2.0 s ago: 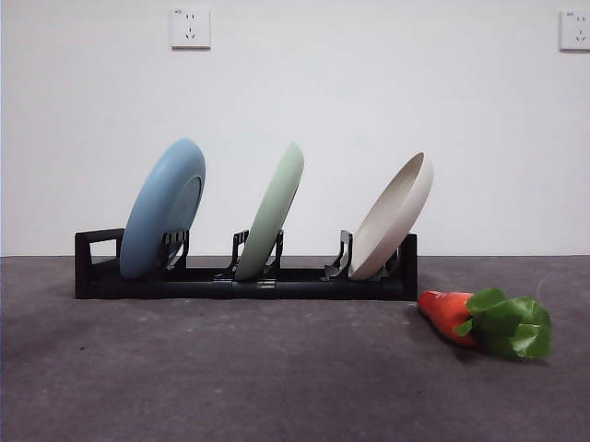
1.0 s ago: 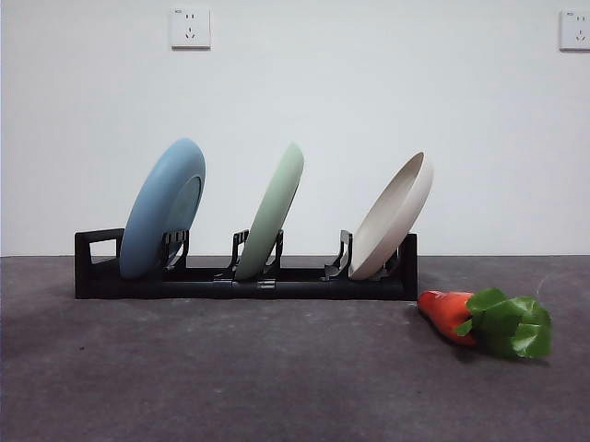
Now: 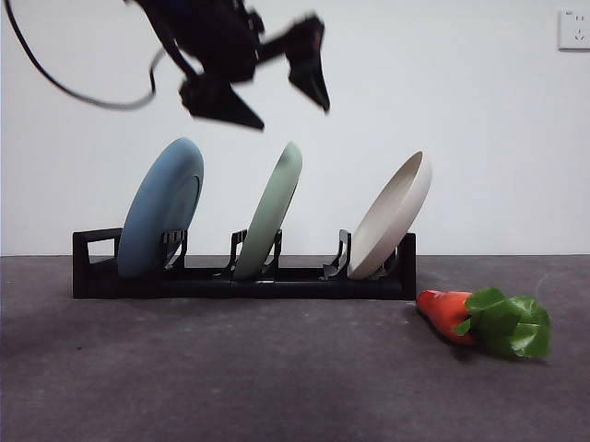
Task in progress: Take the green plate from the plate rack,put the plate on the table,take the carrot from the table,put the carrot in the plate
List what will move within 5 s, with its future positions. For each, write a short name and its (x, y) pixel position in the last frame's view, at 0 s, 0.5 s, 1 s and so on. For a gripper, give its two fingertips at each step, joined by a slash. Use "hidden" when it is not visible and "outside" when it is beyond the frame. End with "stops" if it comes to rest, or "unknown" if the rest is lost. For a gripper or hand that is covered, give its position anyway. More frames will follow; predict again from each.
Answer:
green plate: (269, 211) (270, 210) (274, 197) (272, 167) (253, 138) (246, 231) (253, 326) stops
carrot with green leaves: (485, 322) (485, 322) (485, 322) (485, 322) (485, 322) (485, 322) (485, 322) (485, 322) (485, 323) (466, 302) (379, 219)
left gripper: (263, 127)/(327, 110) (277, 173)/(321, 168) (298, 157)/(307, 160) (297, 126)/(307, 130) (287, 96)/(296, 103) (276, 217)/(283, 227) (270, 340)/(286, 379) (263, 337)/(293, 414) outside outside outside
right gripper: outside outside outside outside outside outside outside (511, 117)/(571, 138) (426, 305)/(521, 307) (420, 292)/(465, 285) (338, 204)/(383, 201)

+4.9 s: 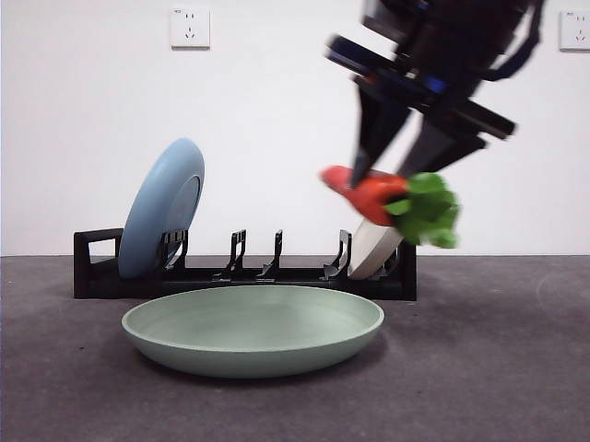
carrot with green leaves: (394, 204) (321, 277) (275, 323) stops
right gripper: (353, 187)/(397, 185) (277, 269)/(325, 261) (211, 282)/(301, 289) (375, 53)/(488, 118) outside outside outside outside outside outside outside

